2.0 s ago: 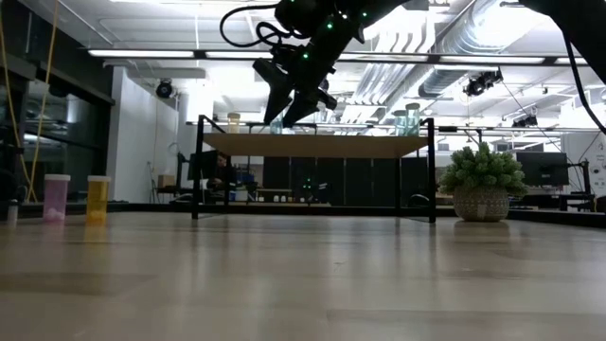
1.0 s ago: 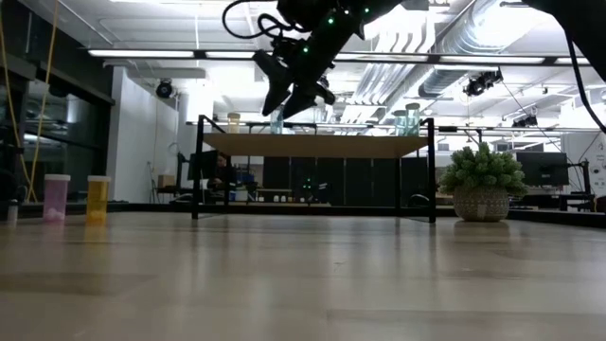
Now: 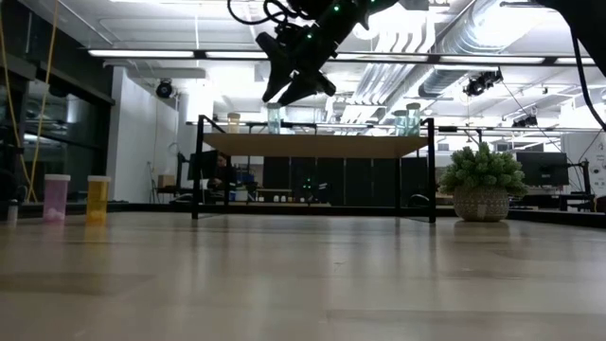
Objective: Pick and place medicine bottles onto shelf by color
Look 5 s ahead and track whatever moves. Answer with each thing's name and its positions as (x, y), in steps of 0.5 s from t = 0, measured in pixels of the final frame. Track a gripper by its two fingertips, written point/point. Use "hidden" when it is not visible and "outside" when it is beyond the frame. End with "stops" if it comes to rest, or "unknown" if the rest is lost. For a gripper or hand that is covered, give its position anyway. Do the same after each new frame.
clear teal medicine bottle: (274, 122) (274, 122) (275, 121) (285, 115) (294, 109) (351, 106) (383, 120) (389, 126) (391, 127) stops
robot's right gripper: (266, 101)/(277, 106) (269, 104)/(280, 109) (269, 104)/(279, 109) (269, 103)/(276, 106) (282, 92)/(289, 95) (347, 86)/(352, 86) (378, 105)/(385, 107) (382, 112)/(389, 113) (384, 116)/(392, 118) stops

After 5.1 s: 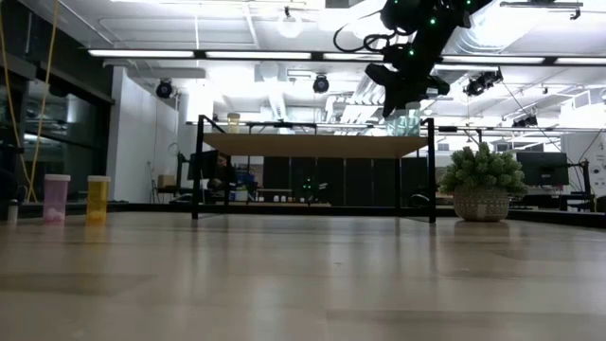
robot's right gripper: (385, 117)/(393, 118) (387, 118)/(395, 119) (389, 119)/(397, 120) (386, 119)/(402, 121) (371, 92)/(385, 98) (387, 32)/(396, 49) outside outside outside outside outside

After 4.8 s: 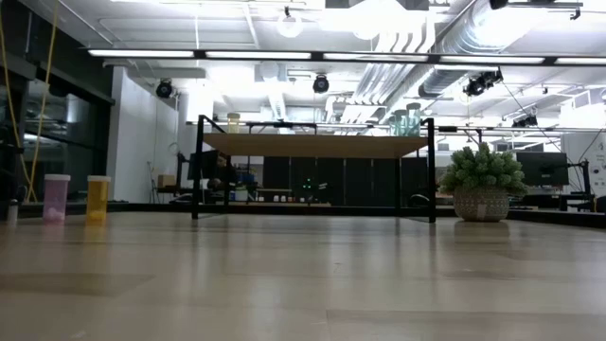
orange medicine bottle: (98, 199) (98, 199) (98, 199) (98, 199) (98, 199) (98, 199) (97, 199) (96, 199) (115, 167) (185, 98) (252, 84)
robot's left gripper: outside outside (131, 105)/(131, 100) (108, 140)/(104, 138) (97, 172)/(93, 175) (104, 179)/(102, 182) (103, 194)/(100, 199) (100, 195)/(97, 198) (108, 182)/(106, 184) (172, 75)/(171, 70) (266, 86)/(268, 84)

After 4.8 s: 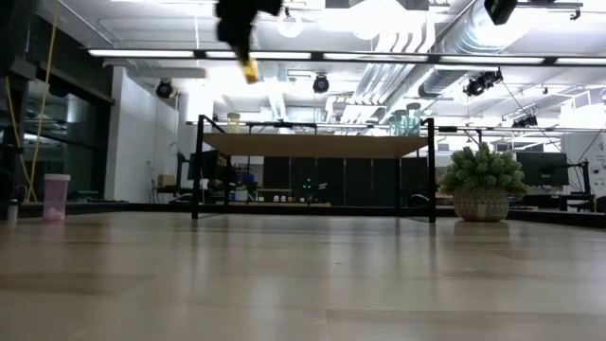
orange medicine bottle: (246, 66) (260, 111) (259, 122) stops
robot's left gripper: (244, 66)/(245, 61) (262, 117)/(265, 116) (257, 122)/(260, 121) (258, 124)/(262, 123) (264, 111)/(272, 108) (288, 19)/(298, 3) outside outside outside (90, 90)/(97, 84) (68, 132)/(70, 132)

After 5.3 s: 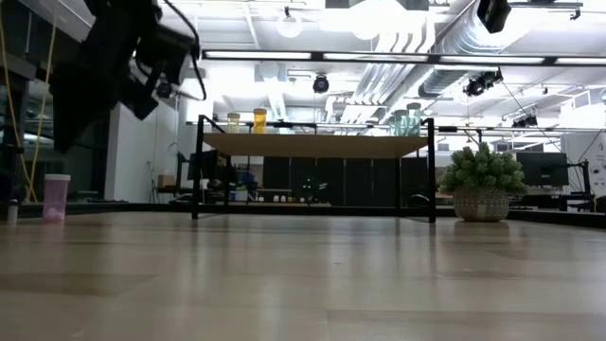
pink medicine bottle: (56, 198) (56, 198) (56, 198) (57, 198) (58, 198) (59, 198) (72, 156) (174, 66) (287, 55) (295, 99) (299, 68)
robot's left gripper: (62, 154)/(59, 152) (51, 185)/(48, 187) (44, 191)/(40, 195) (51, 194)/(48, 197) (54, 194)/(52, 197) (55, 194)/(54, 197) (59, 155)/(58, 154) (169, 54)/(172, 44) (280, 56)/(284, 50) (289, 97)/(294, 93) (293, 69)/(297, 63)
robot's right gripper: outside outside outside outside outside outside outside outside outside (376, 27)/(376, 27) (330, 50)/(330, 50)

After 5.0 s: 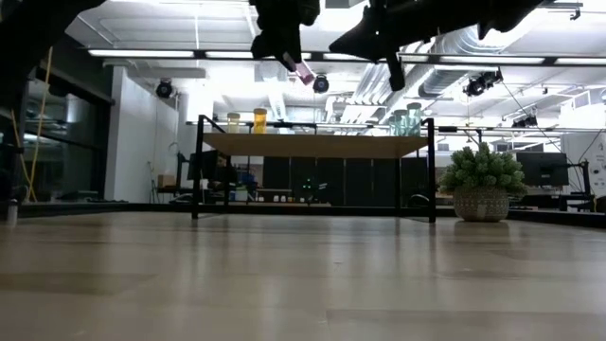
pink medicine bottle: (299, 68) (310, 63) (316, 60) (318, 63) (319, 73) (313, 90) (306, 108) (301, 120) stops
robot's left gripper: (293, 69)/(297, 63) (309, 62)/(313, 54) (324, 56)/(328, 48) (310, 61)/(315, 55) (324, 75)/(331, 71) (315, 93)/(323, 90) (305, 114)/(313, 112) (303, 116)/(311, 113) (302, 115)/(314, 112) (301, 88)/(316, 80) outside
robot's right gripper: (330, 50)/(330, 50) (327, 61)/(327, 61) (326, 63)/(326, 63) (345, 56)/(345, 56) (364, 11)/(364, 11) stops

